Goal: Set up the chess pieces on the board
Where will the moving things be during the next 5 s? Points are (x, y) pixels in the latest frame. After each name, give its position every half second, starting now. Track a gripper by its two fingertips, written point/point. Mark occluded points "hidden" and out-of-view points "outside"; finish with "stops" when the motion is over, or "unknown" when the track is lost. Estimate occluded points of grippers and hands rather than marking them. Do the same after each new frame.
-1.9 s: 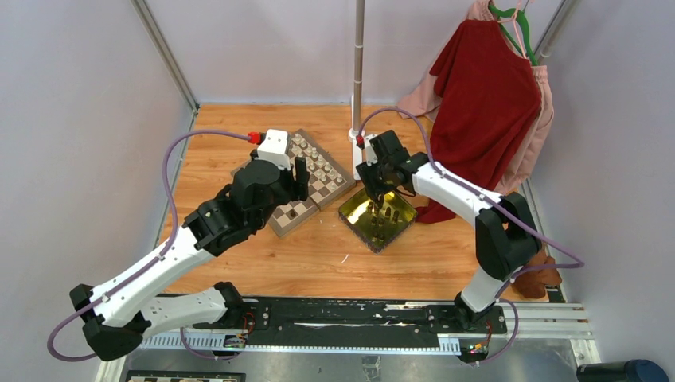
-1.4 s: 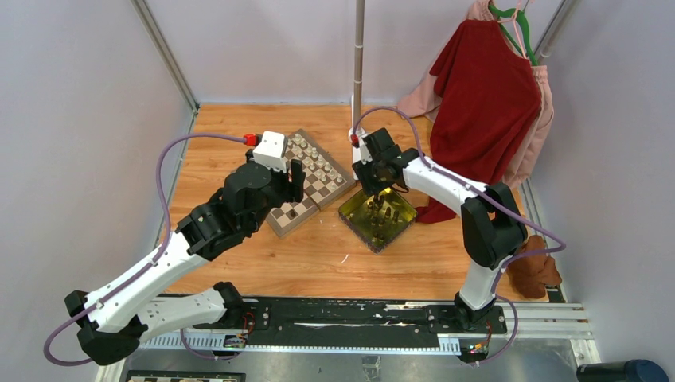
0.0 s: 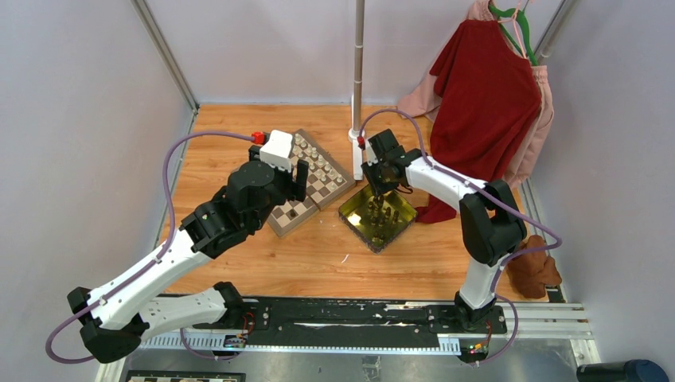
dark chess piece: (379, 201) (379, 201) (379, 201) (379, 199) (362, 184) (333, 160) (293, 174) (283, 192) stops
left gripper: (301, 199)/(264, 194) (301, 199)/(264, 194) (299, 199)/(262, 194) (294, 197)/(256, 194) (290, 188)/(245, 186) (285, 170)/(231, 170) (275, 157)/(213, 159) (268, 163)/(206, 167) (268, 166)/(208, 170) (269, 169)/(210, 173) (274, 175)/(221, 177)
right gripper: (376, 197)/(382, 195) (377, 198)/(381, 197) (377, 198)/(381, 197) (377, 197)/(381, 196) (360, 182)/(365, 181) (331, 158)/(336, 157) (291, 172)/(296, 171) (281, 190)/(286, 189) (280, 193)/(285, 192) (280, 195)/(286, 193) (296, 192)/(302, 190)

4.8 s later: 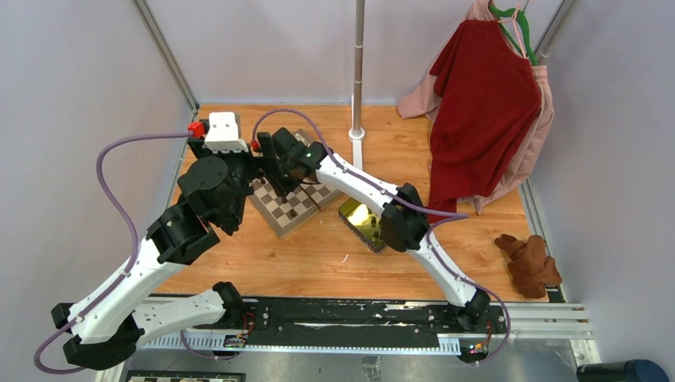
dark chess piece: (283, 197) (283, 197) (283, 197) (283, 197) (283, 197) (283, 197) (283, 197) (283, 197) (282, 197) (268, 191) (260, 188)
left gripper: (270, 171)/(211, 174) (279, 179)/(233, 181) (289, 187)/(255, 188) (296, 193)/(274, 194) (295, 191)/(272, 193) (291, 192)/(274, 193) (288, 192)/(277, 193) (286, 193)/(278, 194) (284, 193)/(279, 194) (270, 186)/(264, 187) (262, 184)/(256, 185)
right gripper: (281, 195)/(286, 194) (313, 187)/(321, 186) (345, 180)/(356, 178) (373, 173)/(386, 171) stops

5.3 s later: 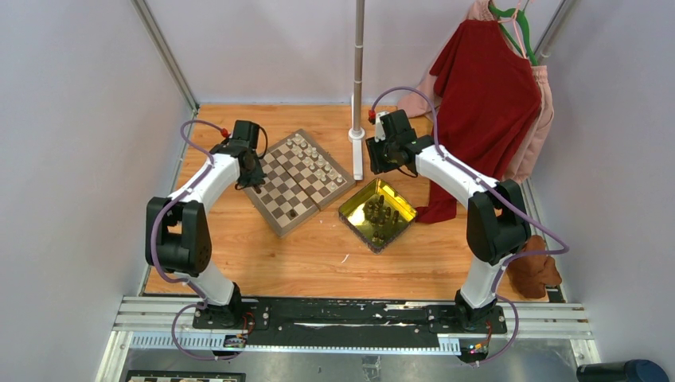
left gripper: (259, 185)/(254, 186) (260, 186)/(255, 187) (261, 187)/(256, 188) (262, 188)/(256, 189) (262, 188)/(256, 189) (262, 187)/(256, 189) (263, 186)/(254, 189) (267, 182)/(248, 187) (275, 179)/(250, 184) (285, 186)/(260, 189) (287, 188)/(262, 190)
right gripper: (374, 173)/(388, 171) (374, 173)/(388, 171) (374, 173)/(388, 171) (374, 173)/(388, 171) (374, 173)/(388, 171) (374, 173)/(388, 171) (374, 172)/(388, 170) (374, 172)/(388, 170) (377, 176)/(390, 174) (379, 191)/(392, 188) (379, 199)/(391, 195)

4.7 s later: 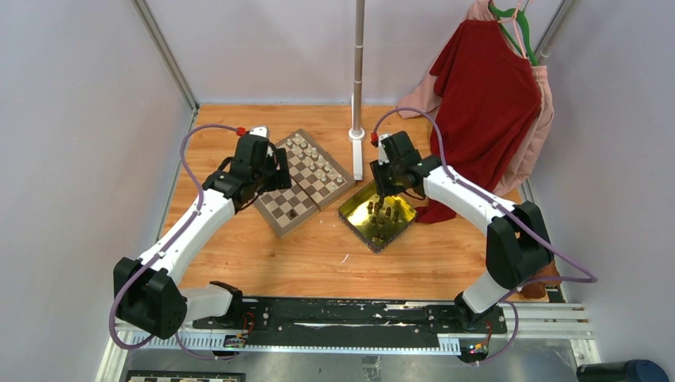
dark chess piece: (382, 201) (382, 201) (382, 201) (382, 200) (381, 196) (380, 191) (377, 187) (342, 181) (305, 185) (295, 193) (294, 197)
left gripper: (287, 188)/(262, 190) (288, 189)/(262, 191) (288, 189)/(263, 191) (289, 190)/(264, 192) (289, 191)/(264, 192) (289, 191)/(263, 192) (286, 190)/(259, 192) (278, 193)/(250, 195) (272, 201)/(242, 203) (271, 206)/(240, 208) (270, 209)/(239, 211)
right gripper: (379, 196)/(391, 193) (379, 200)/(391, 196) (379, 201)/(388, 197) (379, 199)/(385, 197) (379, 195)/(384, 193) (378, 188)/(383, 186) (375, 185)/(381, 183) (340, 178)/(345, 177) (303, 183)/(308, 182) (293, 191)/(298, 190) (292, 195)/(297, 194)

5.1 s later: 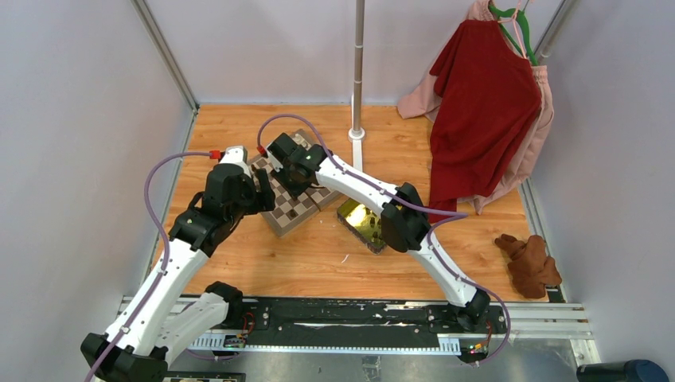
left gripper: (270, 209)/(238, 211) (268, 208)/(237, 210) (276, 207)/(246, 209) (295, 202)/(271, 202) (302, 198)/(281, 198) (303, 194)/(285, 195) (301, 195)/(287, 196) stops
right gripper: (292, 195)/(297, 194) (291, 193)/(301, 190) (314, 182)/(326, 178) (345, 176)/(359, 173) (356, 172)/(369, 169) (359, 169)/(372, 166) stops

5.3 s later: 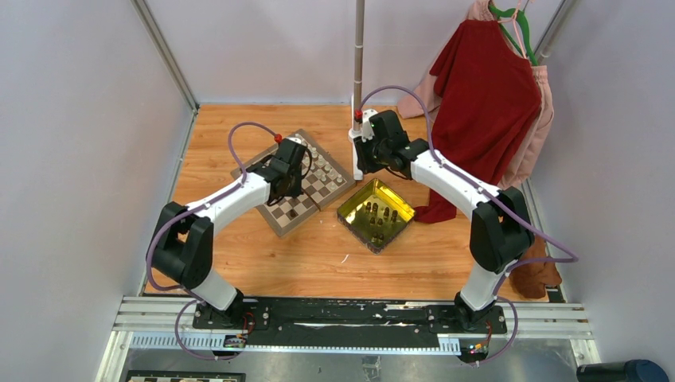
dark chess piece: (293, 195) (278, 189) (262, 183) (253, 183) stops
left gripper: (296, 194)/(290, 194) (281, 187)/(274, 188) (265, 180)/(259, 181) (256, 179)/(250, 180) (255, 181)/(248, 182) (256, 182)/(249, 183) (257, 183)/(250, 184) (257, 184)/(251, 185) (259, 184)/(250, 185) (259, 180)/(249, 182) (259, 177)/(248, 179)

